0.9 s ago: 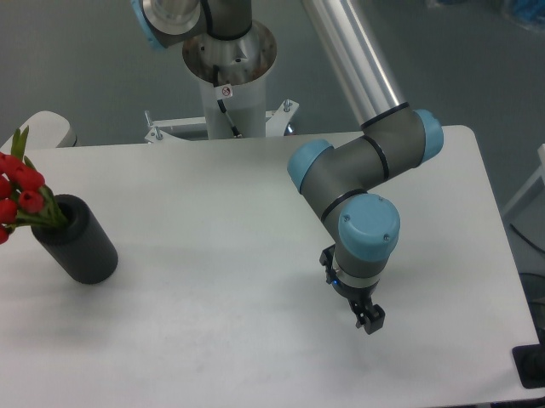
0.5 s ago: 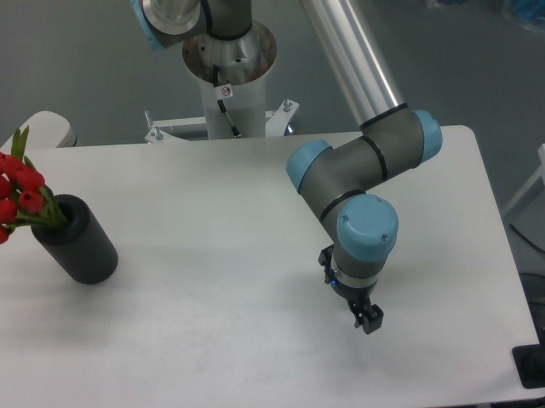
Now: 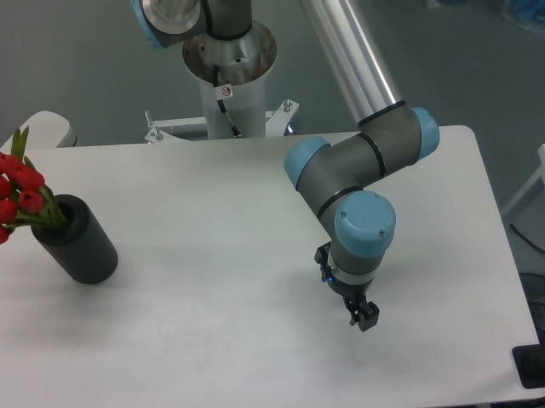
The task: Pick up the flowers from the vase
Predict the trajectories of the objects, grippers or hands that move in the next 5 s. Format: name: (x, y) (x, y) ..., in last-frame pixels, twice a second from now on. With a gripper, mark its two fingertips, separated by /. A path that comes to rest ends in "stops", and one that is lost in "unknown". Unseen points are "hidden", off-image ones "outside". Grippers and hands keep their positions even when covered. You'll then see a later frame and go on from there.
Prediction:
red tulip bouquet: (29, 202) (29, 202) (29, 202) (29, 202) (29, 202) (29, 202) (29, 202) (27, 203) (24, 201) (26, 194) (29, 187)
gripper: (355, 318)/(328, 278) (325, 317)/(298, 277) (255, 290)/(230, 249) (150, 241)/(129, 197) (81, 225)/(67, 177) (67, 235)/(56, 186) (54, 238)/(44, 189) (31, 227)/(27, 204) (28, 219)/(28, 215) (24, 210)/(22, 204) (19, 206)/(17, 199)

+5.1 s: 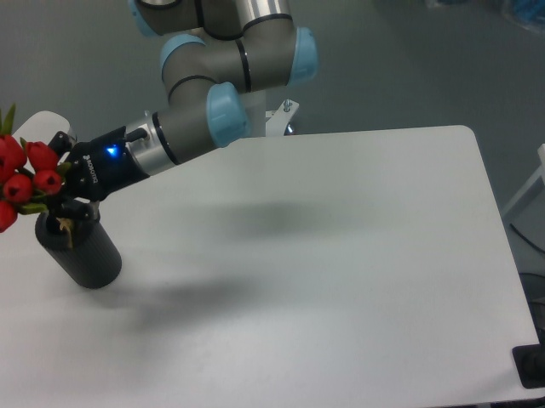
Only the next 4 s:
red tulip bouquet: (29, 186) (32, 185) (41, 189) (72, 210) (150, 264) (203, 281) (246, 276) (264, 285) (283, 294)
gripper: (21, 206)/(19, 198) (21, 205)/(18, 198) (28, 204)/(23, 196) (58, 225)/(49, 212) (179, 285)/(173, 280) (227, 282)/(222, 278) (262, 273)/(258, 269) (282, 288)/(280, 285) (296, 296)/(295, 295)

